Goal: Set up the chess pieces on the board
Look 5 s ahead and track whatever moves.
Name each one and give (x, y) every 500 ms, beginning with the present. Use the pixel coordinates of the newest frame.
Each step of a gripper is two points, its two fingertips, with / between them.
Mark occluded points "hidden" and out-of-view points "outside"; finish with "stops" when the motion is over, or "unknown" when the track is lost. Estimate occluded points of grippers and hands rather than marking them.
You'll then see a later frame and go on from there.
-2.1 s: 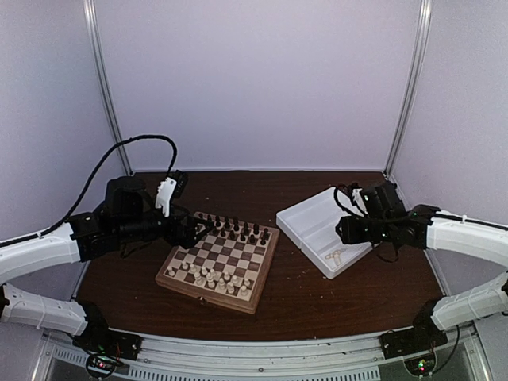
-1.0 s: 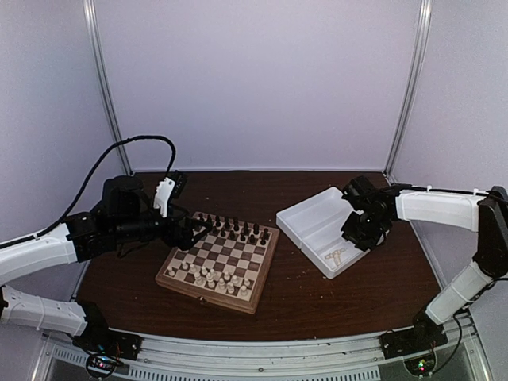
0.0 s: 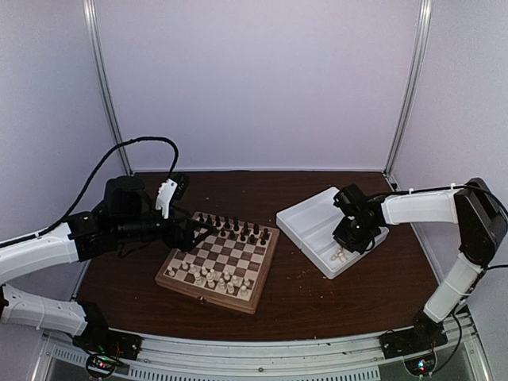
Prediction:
white chess knight: (334, 257) (345, 254) (349, 252) (346, 240) (343, 227) (340, 224) (335, 227) (332, 221) (329, 219) (326, 220) (323, 220)
white chess pawn: (341, 251) (349, 247) (353, 245) (349, 233) (346, 221) (345, 218) (340, 221) (337, 215) (334, 212) (331, 212) (328, 211)
white chess pawn: (342, 257) (348, 254) (351, 251) (347, 241) (344, 231) (343, 228) (339, 232) (337, 227) (335, 225) (332, 225) (330, 225)
left gripper: (214, 228)/(214, 231) (216, 229)/(215, 232) (217, 230)/(216, 233) (226, 231)/(226, 235) (237, 231)/(236, 235) (252, 225)/(249, 230) (268, 226)/(265, 231) (265, 217)/(271, 235) (277, 214)/(284, 236) (295, 214)/(300, 236) (314, 214)/(317, 236)
right gripper: (337, 244)/(344, 250) (346, 240)/(352, 245) (349, 239)/(355, 244) (347, 227)/(350, 233) (344, 211)/(347, 218) (342, 208)/(344, 214) (337, 210)/(339, 215) (334, 203)/(336, 208) (331, 199)/(333, 205) (328, 199)/(330, 204) (325, 198)/(326, 203)

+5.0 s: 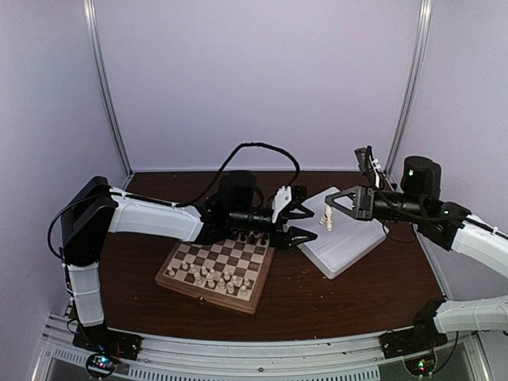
white chess knight: (323, 220) (320, 221) (319, 221) (316, 223) (298, 234) (280, 246) (265, 256) (262, 256) stops
white chess pawn: (328, 211) (325, 212) (324, 213) (325, 215) (333, 221) (340, 227) (346, 234) (340, 242) (334, 250) hidden hidden
white chess pawn: (329, 225) (326, 225) (325, 226) (326, 228) (333, 233) (340, 238) (344, 244) (337, 250) (330, 257) hidden hidden
left gripper: (315, 214)/(318, 236) (321, 213)/(323, 231) (319, 215)/(323, 229) (315, 220)/(319, 229) (296, 232)/(300, 241) (278, 244)/(281, 253) (262, 255)/(265, 263) (259, 256)/(263, 264) stops
right gripper: (325, 198)/(326, 203) (321, 198)/(323, 204) (321, 200)/(323, 205) (322, 202)/(324, 208) (330, 209)/(332, 214) (338, 216)/(339, 221) (344, 222)/(346, 227) (343, 223)/(344, 229) (341, 225)/(343, 230) (321, 232)/(323, 237) (295, 241)/(297, 246)

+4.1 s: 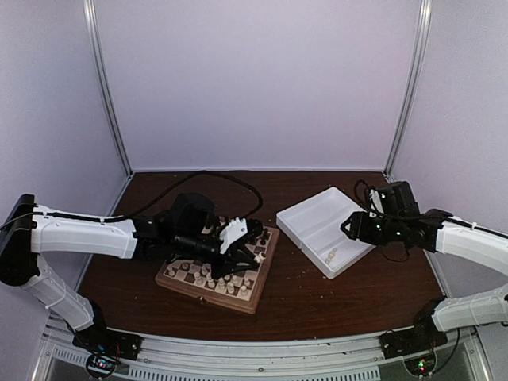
white chess knight: (260, 257) (260, 258) (261, 259) (261, 260) (260, 260) (265, 250) (265, 232) (260, 209) (255, 190) (252, 190) (250, 193)
left gripper: (256, 257)/(260, 265) (257, 258)/(261, 266) (258, 258)/(262, 266) (259, 259)/(263, 267) (258, 259)/(263, 267) (256, 250)/(263, 267) (248, 220)/(257, 237) (247, 196)/(253, 220) (247, 177)/(251, 209) (249, 183)/(253, 207) (248, 189)/(252, 203)
right gripper: (341, 225)/(342, 230) (315, 234)/(316, 239) (289, 243)/(290, 249) (263, 252)/(264, 258) (259, 255)/(261, 260) (266, 245)/(268, 250) (268, 226)/(270, 231) (264, 203)/(266, 210) (260, 184)/(262, 194) (257, 185)/(259, 194) (254, 187)/(257, 196)

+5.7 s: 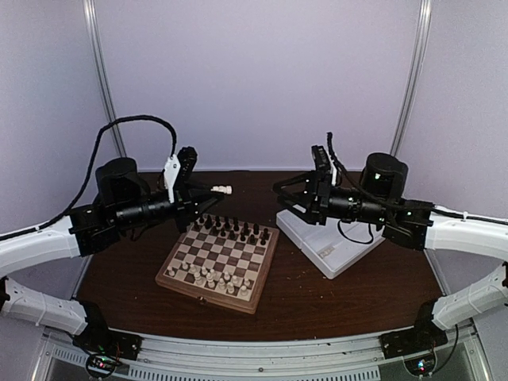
white chess knight: (222, 190) (197, 223) (175, 254) (179, 265) (178, 270) stops
left gripper: (222, 187)/(225, 195) (196, 221)/(196, 228) (174, 251)/(172, 259) (180, 262)/(176, 270) (181, 268)/(176, 275) (182, 268)/(176, 276) (182, 269)/(176, 276) (185, 274)/(172, 271) (181, 253)/(171, 252) (179, 234)/(171, 234) (188, 224)/(184, 227)
right gripper: (273, 187)/(277, 199) (284, 195)/(285, 203) (293, 203)/(293, 207) (294, 206)/(295, 210) (295, 210)/(295, 214) (296, 210)/(296, 214) (296, 210)/(297, 214) (297, 210)/(297, 214) (303, 211)/(304, 215) (317, 213)/(318, 218) (331, 225)/(332, 230)

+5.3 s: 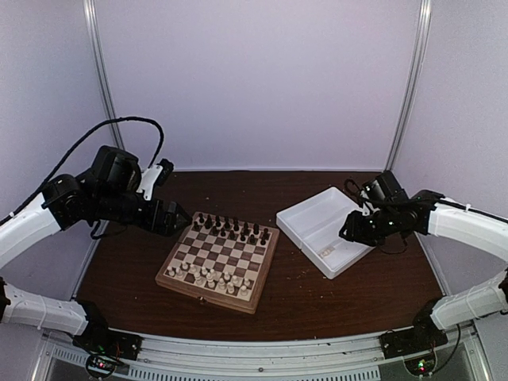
left gripper: (192, 219)/(190, 223) (197, 219)/(195, 223) (200, 220)/(199, 223) (201, 222)/(199, 226) stops
right gripper: (339, 232)/(341, 237) (334, 238)/(336, 244) (330, 242)/(332, 250) (327, 241)/(330, 249) (330, 242)/(334, 249) (329, 241)/(334, 250) (326, 241)/(333, 250) (325, 242)/(332, 252) (322, 244)/(331, 253) (320, 249)/(329, 254) (320, 249)/(325, 251)

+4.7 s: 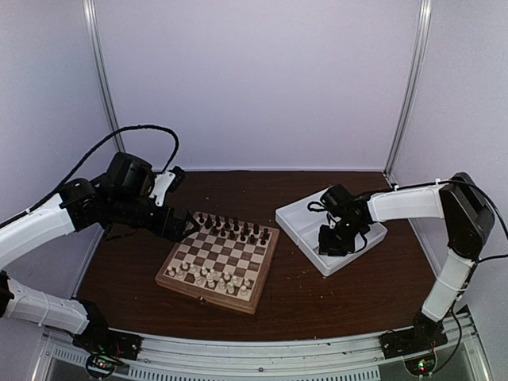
white chess pawn: hidden hidden hidden hidden hidden (325, 213) (318, 199) (315, 189) stops
white chess pawn: hidden hidden hidden (327, 264) (331, 263) (326, 240) (315, 216) (310, 206) (310, 204) stops
left gripper: (202, 226)/(199, 230) (201, 225)/(198, 229) (202, 225)/(200, 229) (203, 223)/(201, 228) (204, 222)/(201, 227) (223, 222)/(220, 228) (269, 223)/(266, 227) (295, 217)/(294, 223) (306, 210)/(308, 218) (311, 205)/(314, 213) (309, 204)/(312, 212)
right gripper: (319, 252)/(328, 255) (320, 246)/(323, 248) (316, 253)/(320, 257) (319, 258)/(324, 262) (325, 258)/(329, 262) (321, 233)/(324, 237) (312, 207)/(313, 211) (308, 197)/(309, 201) (309, 195)/(309, 199) stops

